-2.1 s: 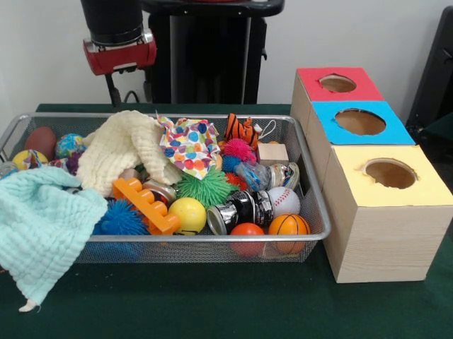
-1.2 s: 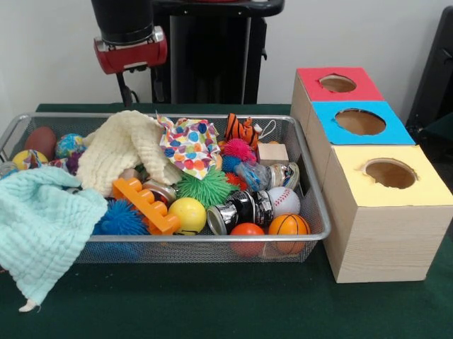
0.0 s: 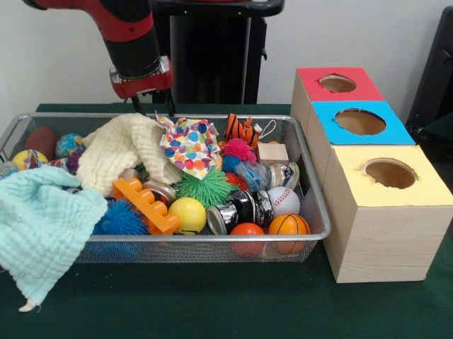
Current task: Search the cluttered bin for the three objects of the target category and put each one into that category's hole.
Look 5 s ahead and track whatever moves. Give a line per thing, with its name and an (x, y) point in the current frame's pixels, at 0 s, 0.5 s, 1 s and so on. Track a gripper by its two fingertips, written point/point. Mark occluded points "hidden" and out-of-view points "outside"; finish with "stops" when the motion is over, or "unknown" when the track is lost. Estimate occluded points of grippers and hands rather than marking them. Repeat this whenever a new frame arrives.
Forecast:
gripper: (166, 117)/(145, 122) (164, 117)/(143, 121) (151, 104)/(128, 108) (139, 94)/(118, 96) (151, 76)/(132, 79) (163, 76)/(144, 79) (177, 81)/(158, 84) (182, 85)/(163, 89) (179, 89)/(160, 93) (168, 101)/(148, 105) (159, 111)/(138, 115)

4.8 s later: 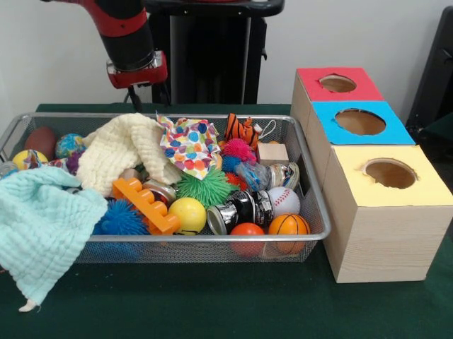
gripper: (161, 108)/(141, 111) (162, 114)/(142, 118) (162, 114)/(142, 118) (167, 115)/(148, 119) (183, 117)/(165, 121) (185, 120)/(175, 122) (179, 122)/(179, 122) (178, 122)/(178, 122) (165, 118)/(165, 118) (146, 110)/(146, 110) (139, 102)/(139, 102)

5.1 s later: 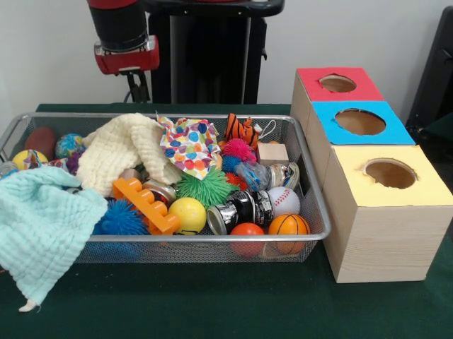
gripper: (139, 102)/(139, 102) (141, 109)/(141, 109) (148, 114)/(146, 114) (166, 110)/(145, 115) (165, 109)/(145, 115) (165, 109)/(144, 114) (153, 104)/(131, 109) (144, 100)/(122, 105) (145, 102)/(124, 107) (153, 104)/(133, 110) (170, 113)/(151, 119)

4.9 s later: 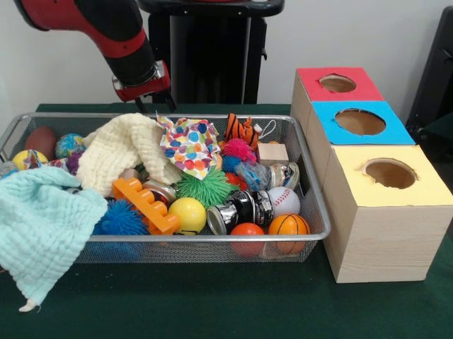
gripper: (168, 112)/(149, 118) (171, 116)/(153, 122) (168, 124)/(149, 130) (168, 124)/(149, 131) (167, 124)/(148, 130) (167, 124)/(148, 130) (173, 122)/(155, 128) (169, 131)/(169, 131) stops

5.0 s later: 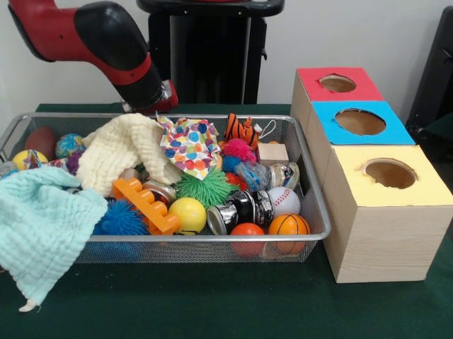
gripper: (169, 131)/(169, 131) (161, 123)/(161, 123) (141, 120)/(141, 120) (139, 118)/(139, 118) (139, 115)/(139, 115) (139, 115)/(139, 115) (138, 114)/(138, 114) (138, 114)/(138, 114) (138, 113)/(138, 113) (119, 108)/(119, 108) (115, 106)/(90, 112)

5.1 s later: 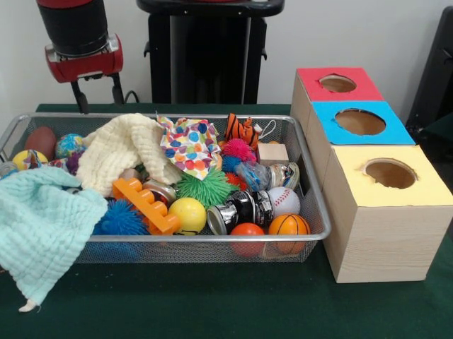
gripper: (112, 108)/(86, 113) (100, 111)/(85, 115) (78, 108)/(78, 108) (78, 109)/(78, 109) (85, 109)/(85, 109) (97, 107)/(97, 107) (109, 112)/(109, 112) (124, 127)/(124, 127) (125, 127)/(125, 127) (126, 128)/(126, 128) (130, 130)/(130, 130)

